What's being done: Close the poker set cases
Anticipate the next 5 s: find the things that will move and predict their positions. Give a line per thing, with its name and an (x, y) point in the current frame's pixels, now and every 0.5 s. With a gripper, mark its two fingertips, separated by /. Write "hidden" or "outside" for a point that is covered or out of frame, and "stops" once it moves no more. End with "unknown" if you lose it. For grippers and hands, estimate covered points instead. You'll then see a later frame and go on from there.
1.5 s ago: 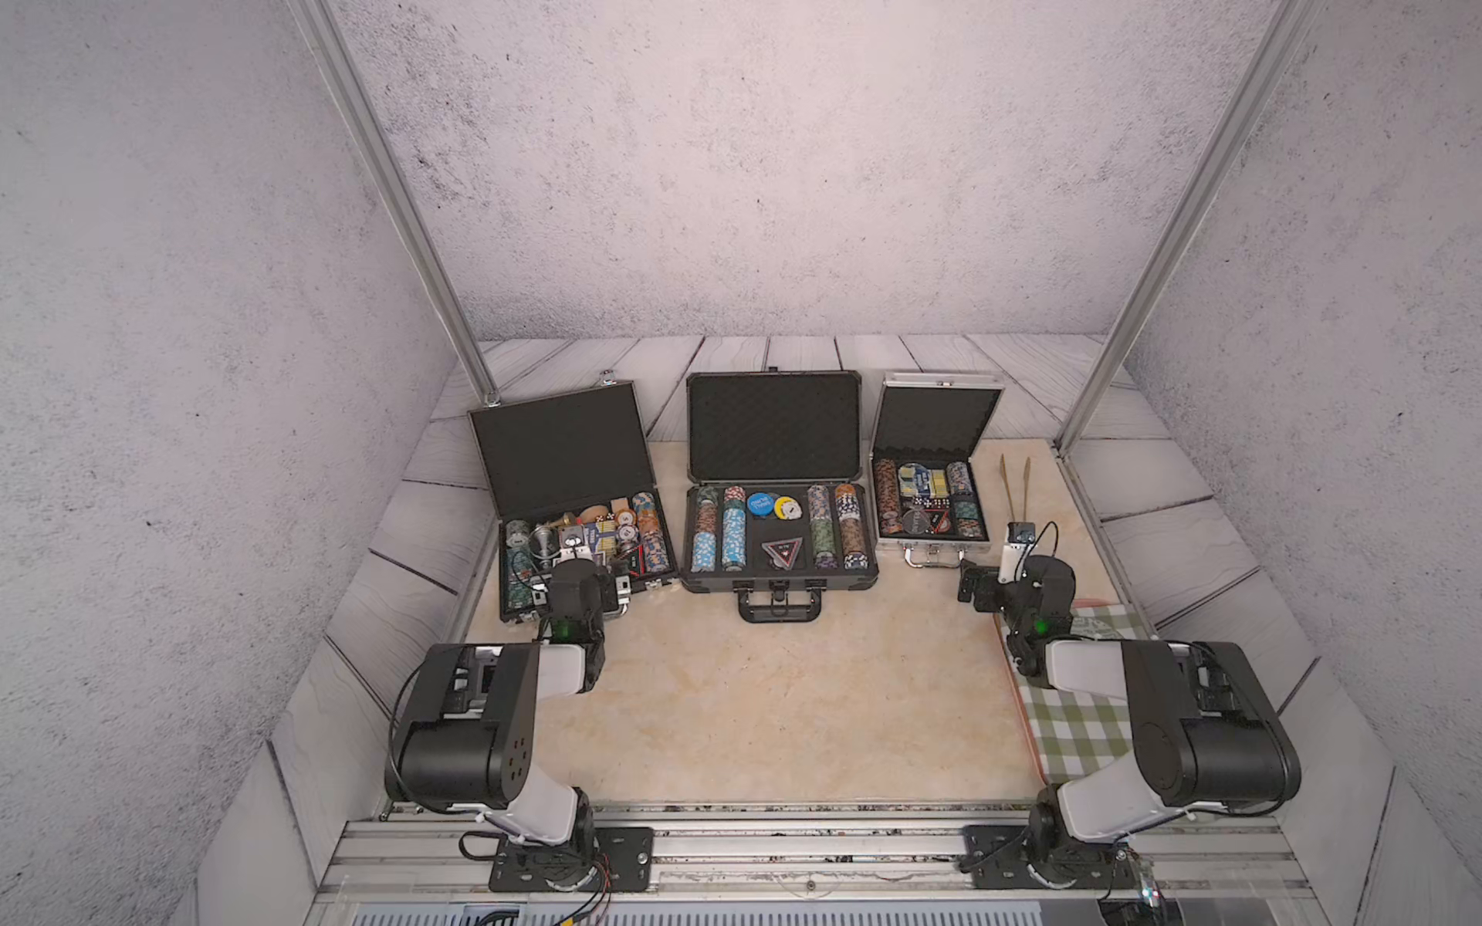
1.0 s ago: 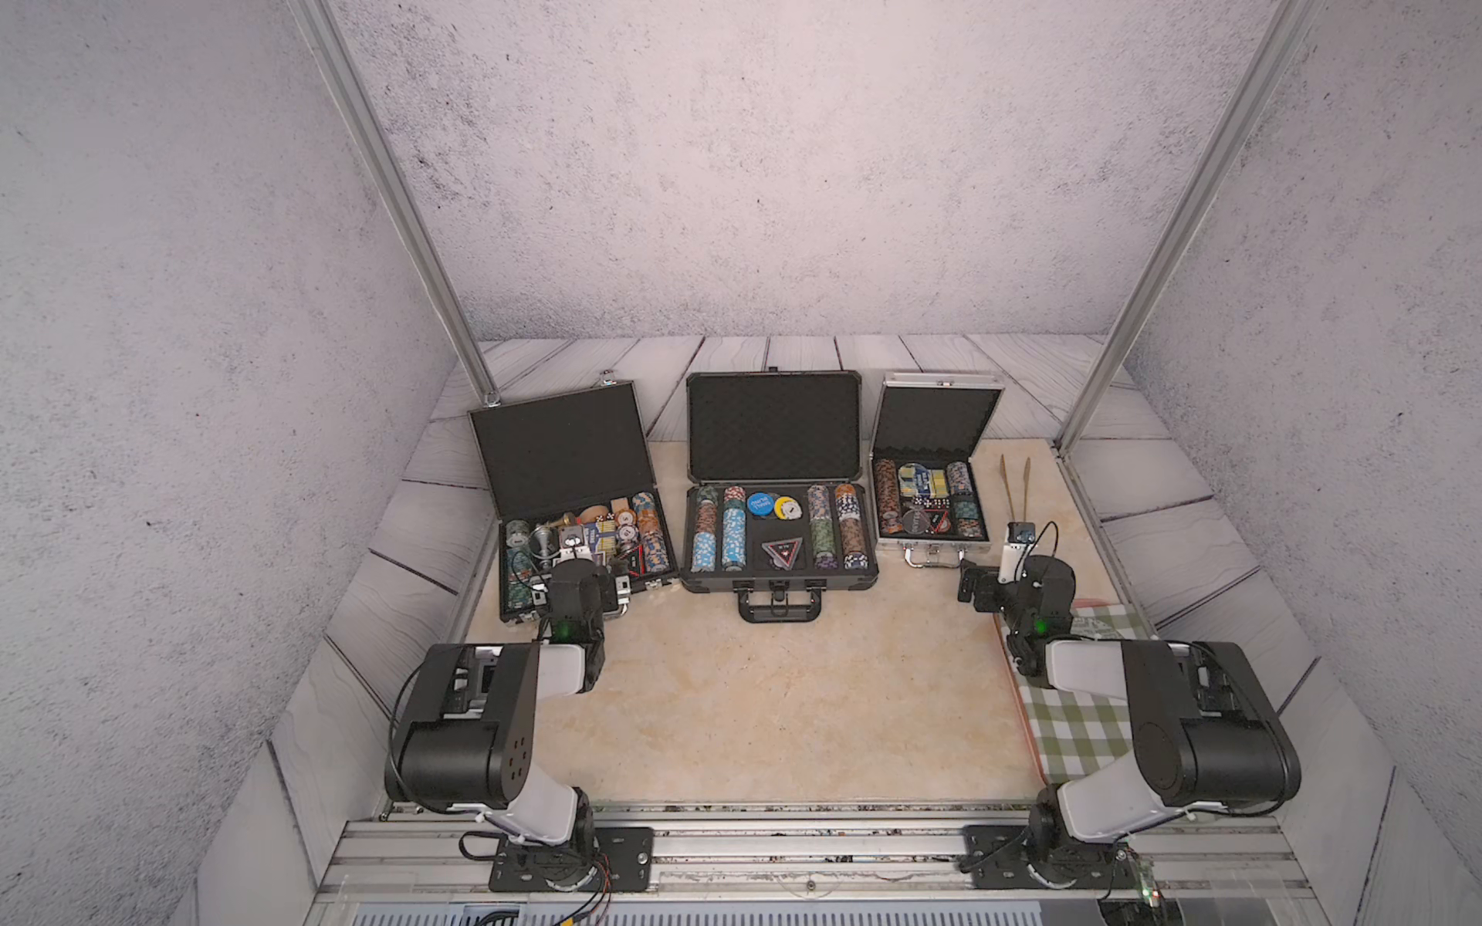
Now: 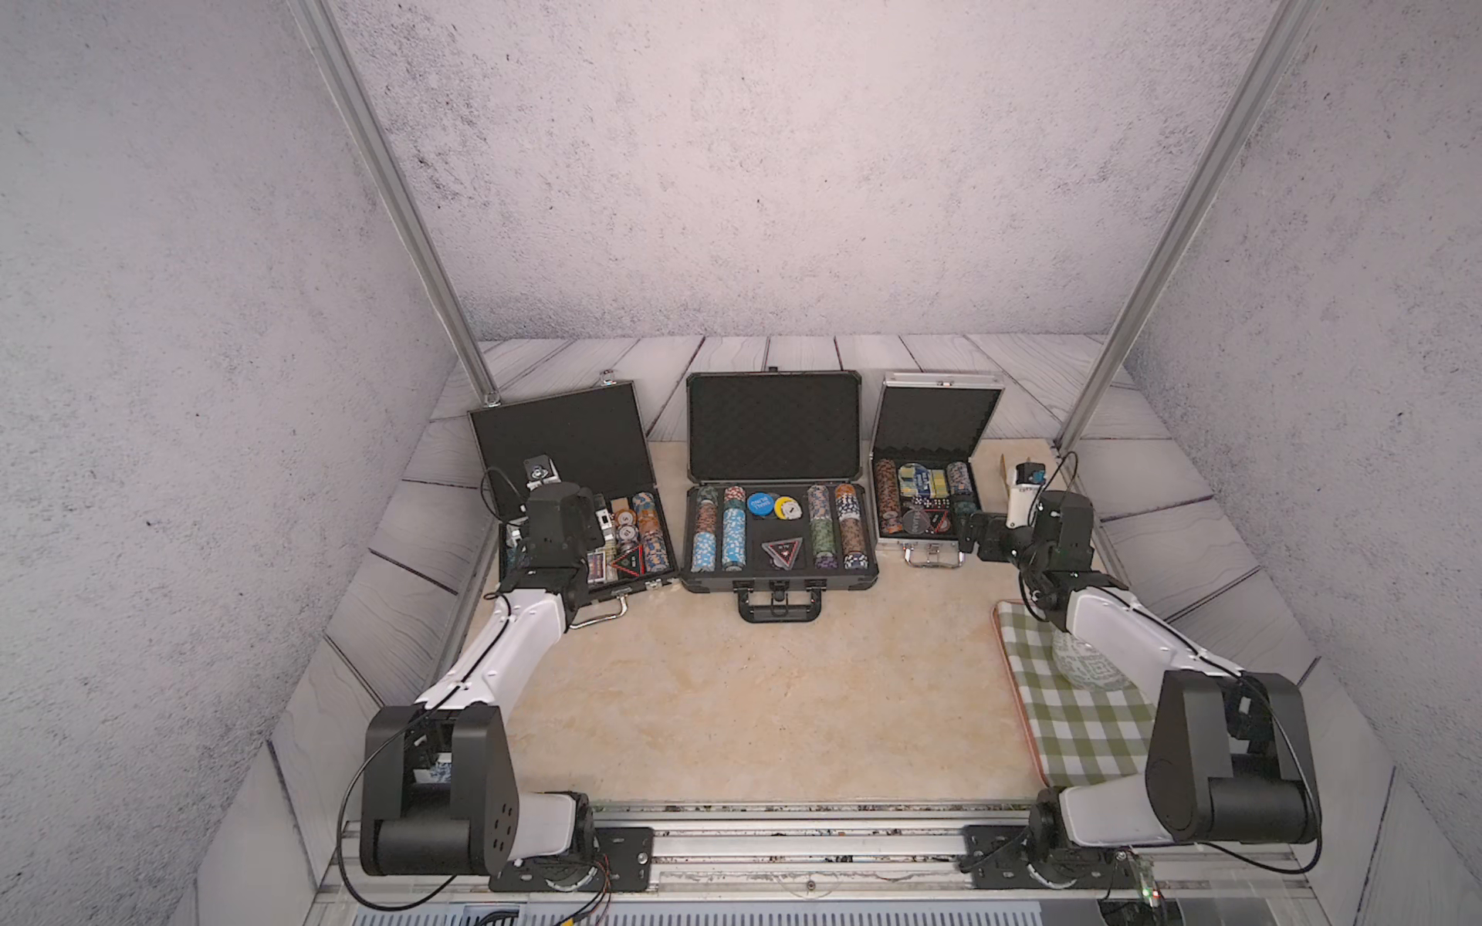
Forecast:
robot's left gripper: (535, 520)/(589, 503) (649, 570)/(695, 563) (717, 609)/(749, 606) (726, 603)/(752, 599) (736, 599)/(754, 596) (736, 599)/(754, 596) (738, 603)/(754, 599) (740, 601)/(749, 600) (727, 610)/(750, 604) (704, 594)/(729, 587) (657, 558)/(675, 552)
robot's right gripper: (957, 515)/(1010, 519) (898, 540)/(946, 544) (886, 553)/(933, 558) (873, 556)/(921, 560) (863, 562)/(911, 563) (848, 616)/(887, 617) (820, 604)/(846, 609) (801, 596)/(826, 600) (809, 598)/(821, 600) (812, 609)/(837, 614) (859, 548)/(887, 551)

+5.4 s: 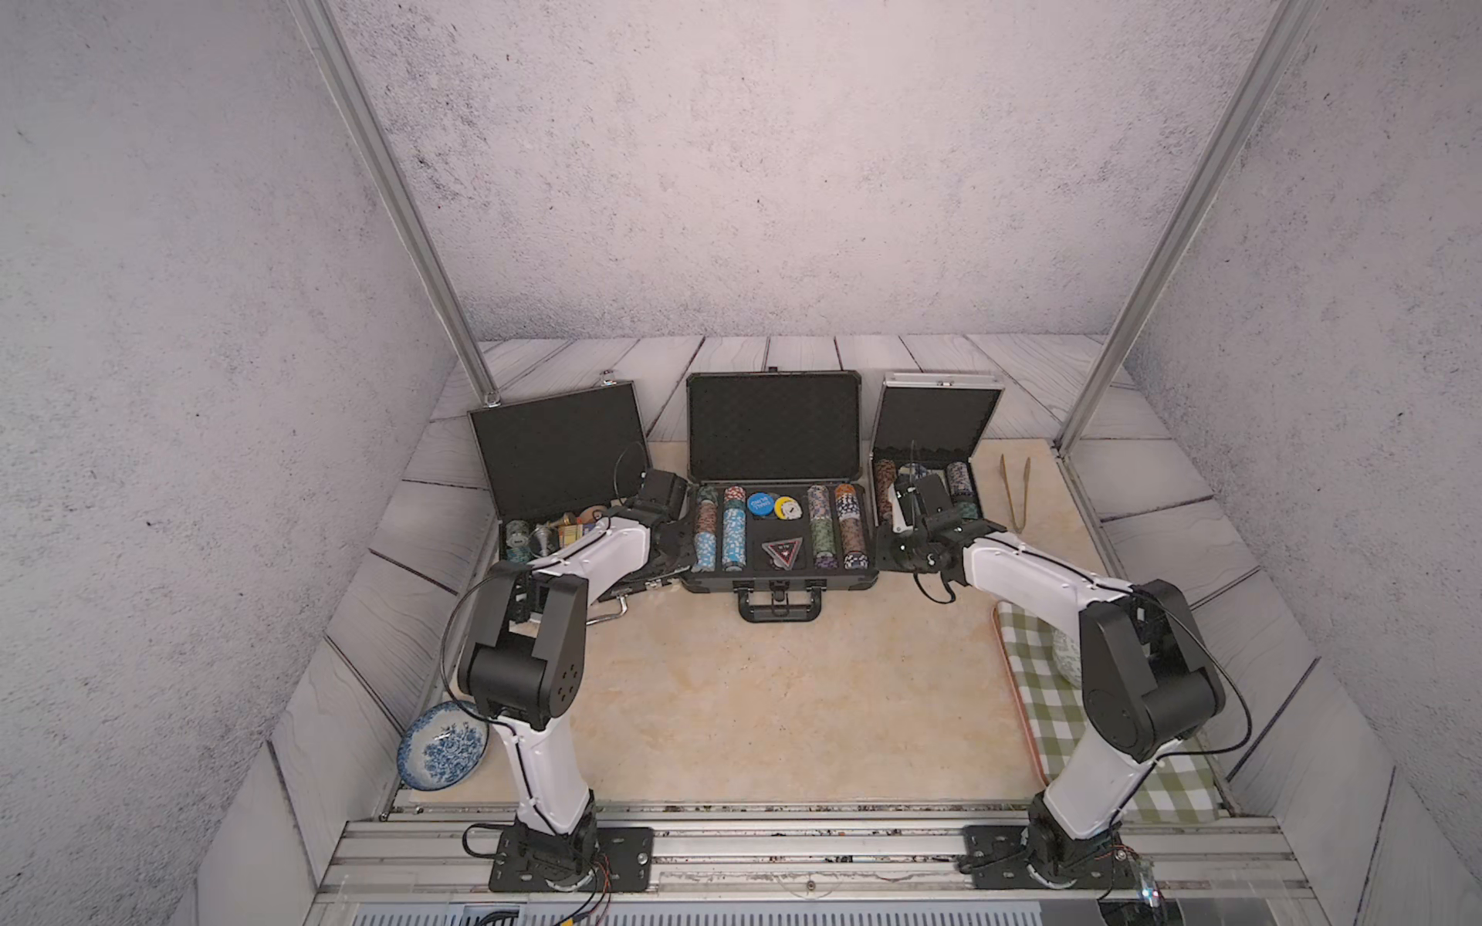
dark gray poker case with black handle: (778, 491) (778, 491) (778, 491) (778, 491) (777, 494) (777, 507) (780, 528) stops
robot's left gripper: (666, 562)/(679, 559) (671, 551)/(684, 547) (678, 557)/(690, 554) (684, 559)/(688, 558) (685, 561)/(687, 560) (686, 585)/(688, 584) (690, 612)/(692, 612) (671, 628)/(683, 624) (652, 564)/(677, 558) (656, 496)/(687, 489) (669, 476)/(688, 472)
robot's right gripper: (871, 548)/(893, 550) (867, 547)/(884, 549) (865, 554)/(879, 555) (865, 558)/(871, 559) (867, 559)/(871, 560) (872, 573)/(875, 573) (882, 595)/(886, 596) (883, 614)/(903, 619) (886, 584)/(916, 590) (849, 587)/(880, 589) (831, 597)/(861, 597)

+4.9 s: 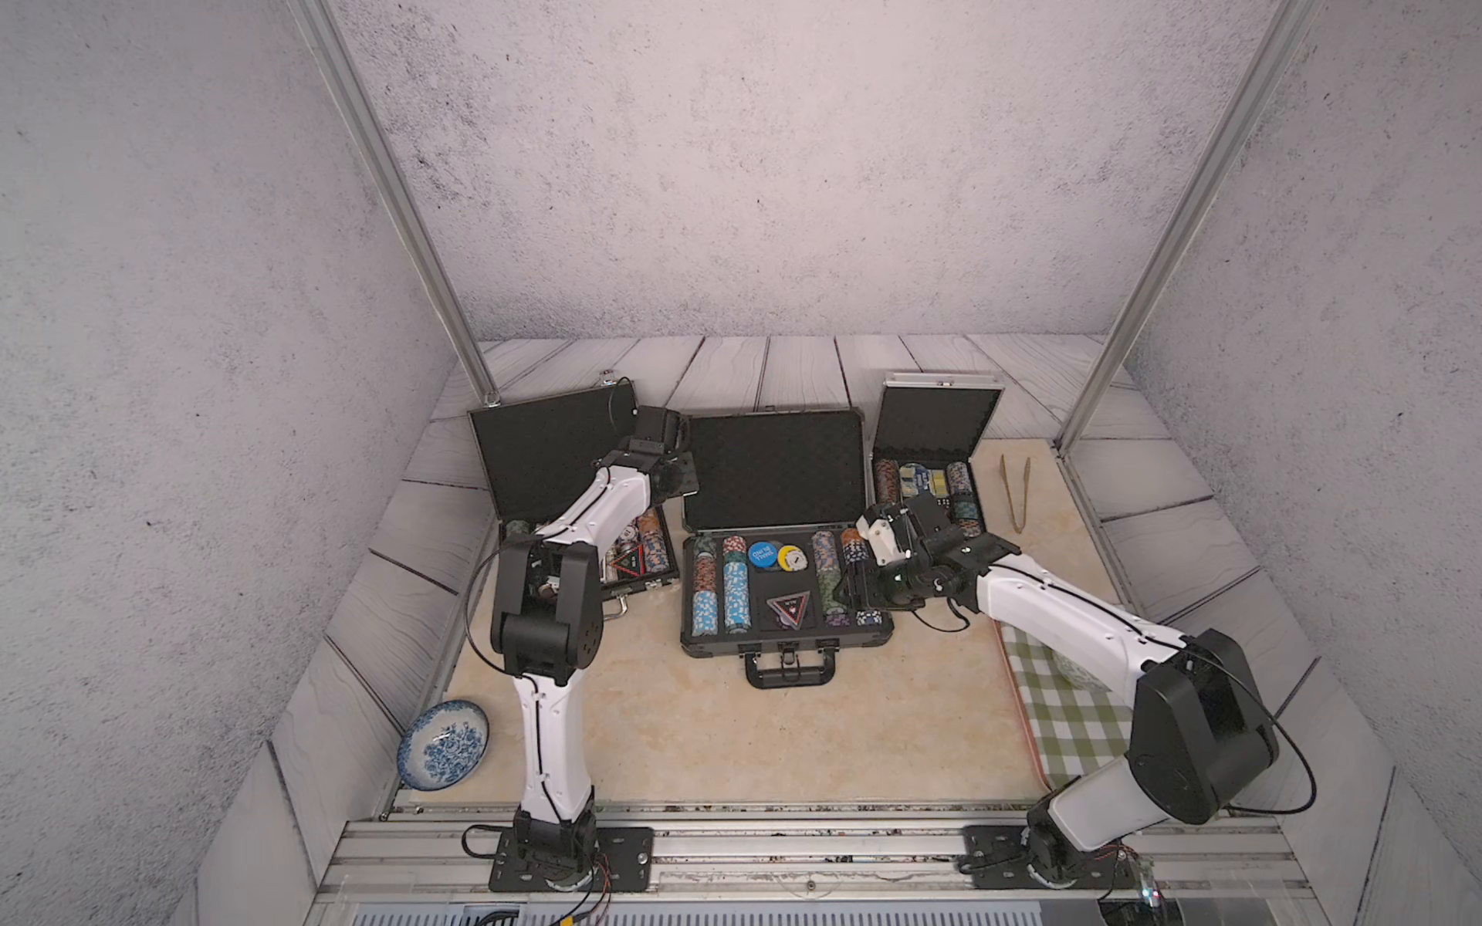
dark gray poker case with black handle: (783, 539) (783, 539) (783, 540) (783, 543) (783, 555) (784, 565) (785, 575) (785, 582) stops
robot's left gripper: (667, 481)/(689, 476) (683, 464)/(690, 463) (681, 462)/(684, 462) (680, 471)/(682, 471) (678, 490)/(681, 490) (675, 511)/(678, 510) (674, 533)/(677, 533) (645, 602)/(645, 602) (605, 577)/(605, 577) (655, 519)/(655, 519) (732, 546)/(732, 546)
robot's right gripper: (834, 594)/(864, 595) (825, 604)/(855, 604) (828, 614)/(859, 616) (831, 614)/(862, 617) (854, 586)/(888, 593) (884, 542)/(914, 558) (881, 525)/(907, 542) (880, 529)/(906, 546) (880, 568)/(907, 585) (886, 606)/(915, 622) (897, 615)/(928, 629)

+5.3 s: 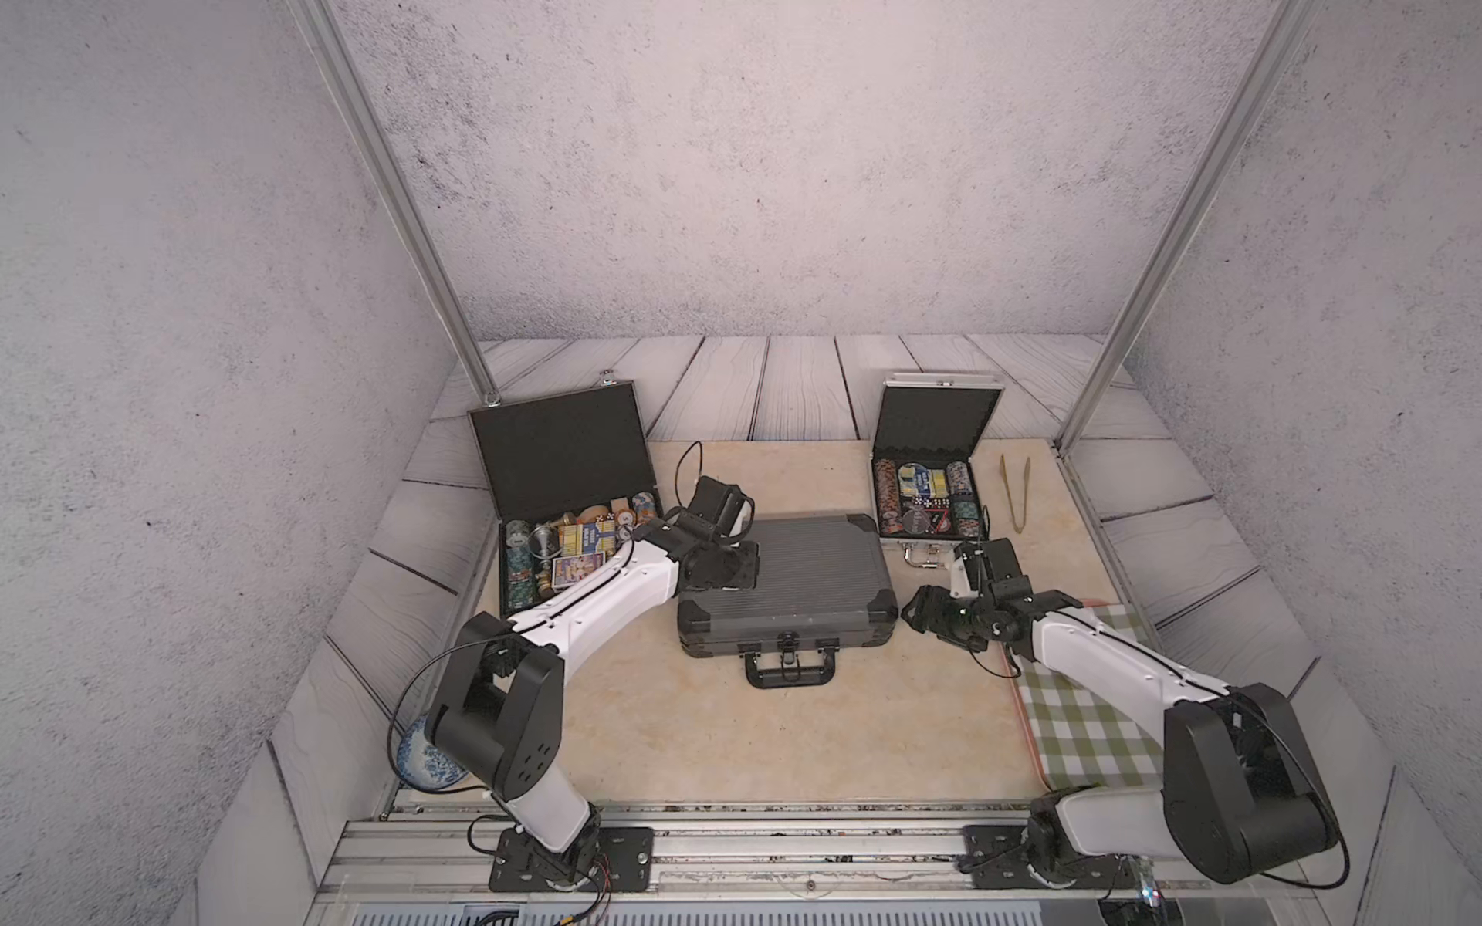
robot's right gripper: (904, 613)/(936, 626) (867, 606)/(900, 610) (798, 648)/(829, 647) (777, 660)/(809, 662) (774, 655)/(806, 665) (780, 664)/(814, 679) (775, 657)/(808, 674) (776, 675)/(807, 689) (777, 670)/(800, 682) (774, 663)/(793, 673) (785, 671)/(807, 668)

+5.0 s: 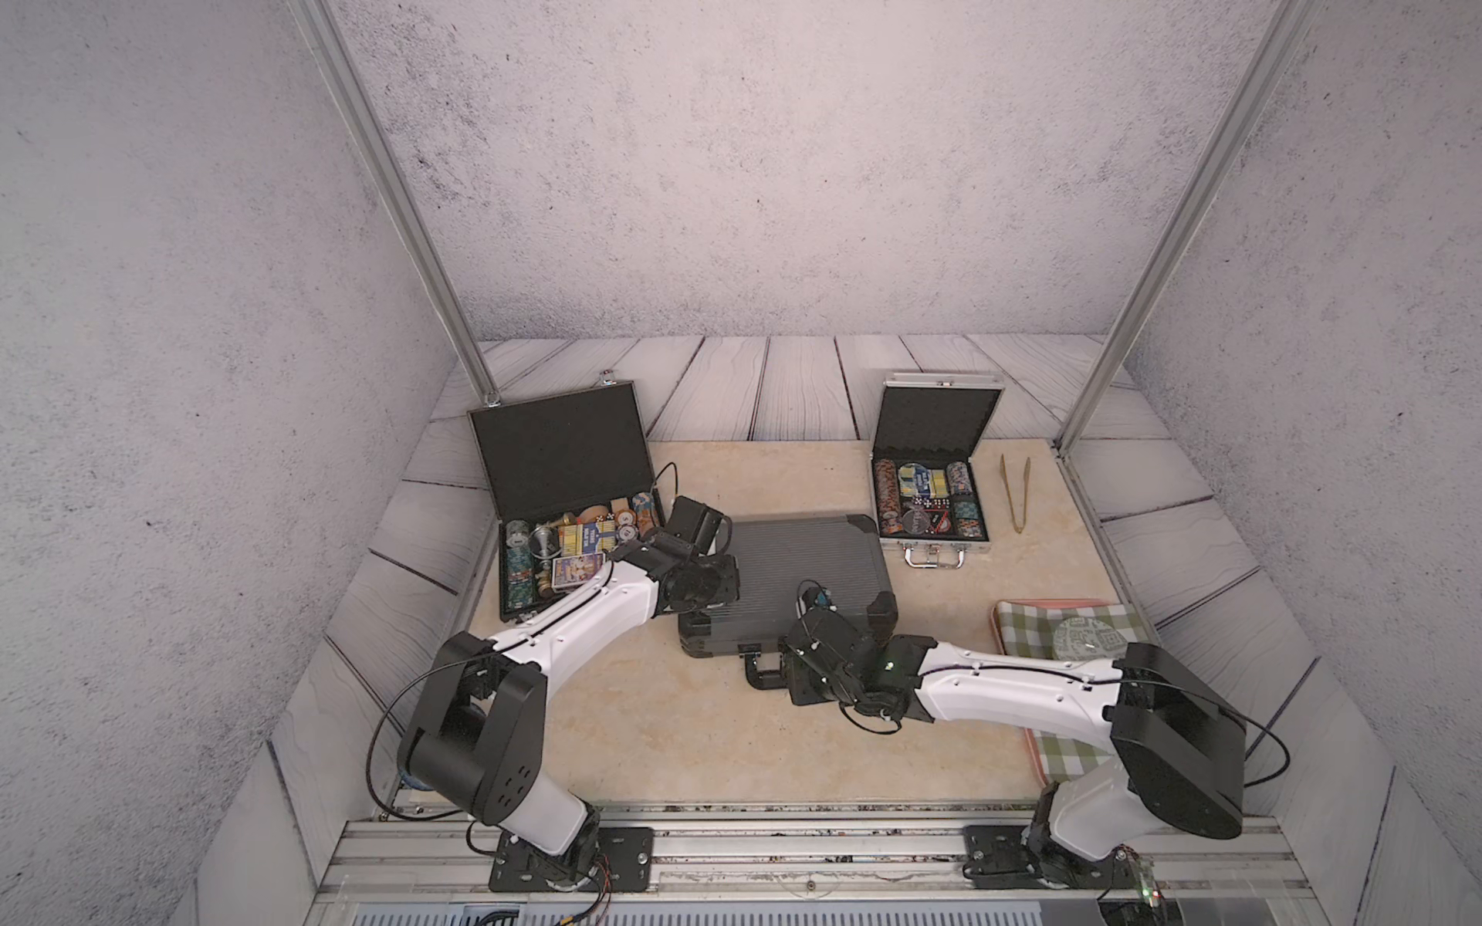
robot's right gripper: (785, 671)/(807, 668) (787, 698)/(813, 678) (797, 680)/(820, 660) (796, 673)/(819, 656) (797, 643)/(821, 631) (801, 678)/(831, 659) (784, 692)/(816, 663) (791, 678)/(820, 653) (800, 657)/(831, 636) stops

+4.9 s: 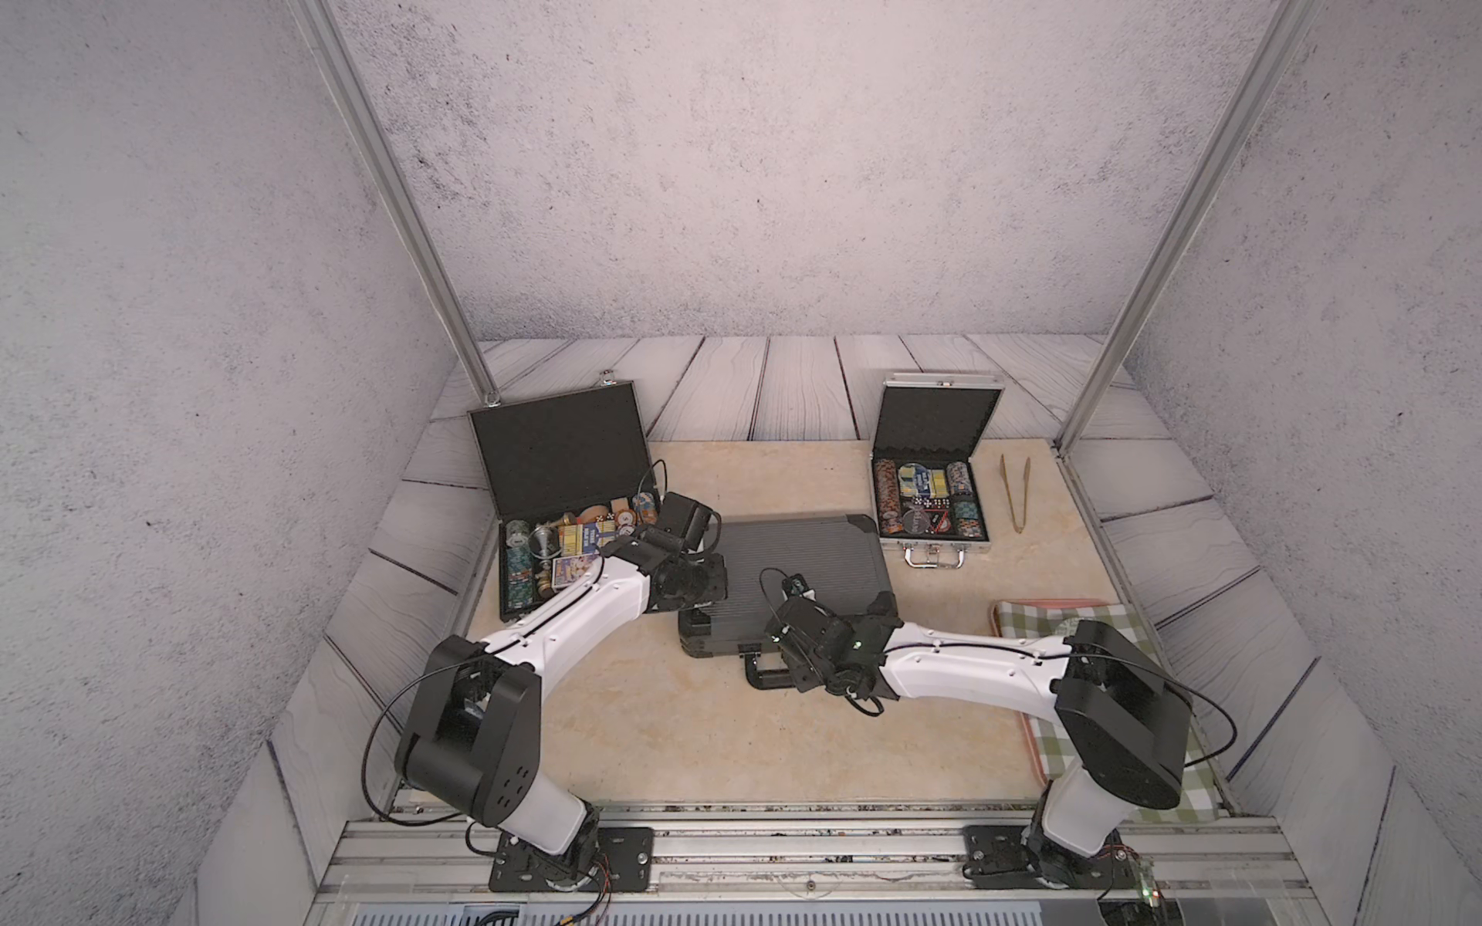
robot's left gripper: (713, 589)/(713, 589) (714, 588)/(714, 588) (714, 588)/(714, 588) (714, 589)/(714, 589) (714, 590)/(714, 590) (712, 593)/(712, 593) (719, 594)/(719, 594) (749, 607)/(780, 625) (757, 609)/(788, 663) (774, 606)/(796, 663) (768, 613)/(789, 659)
robot's right gripper: (796, 648)/(826, 635) (795, 642)/(825, 634) (800, 638)/(827, 634) (800, 637)/(821, 636) (813, 618)/(835, 616) (810, 590)/(832, 587) (789, 600)/(804, 597) (803, 590)/(816, 590) (817, 581)/(829, 584) stops

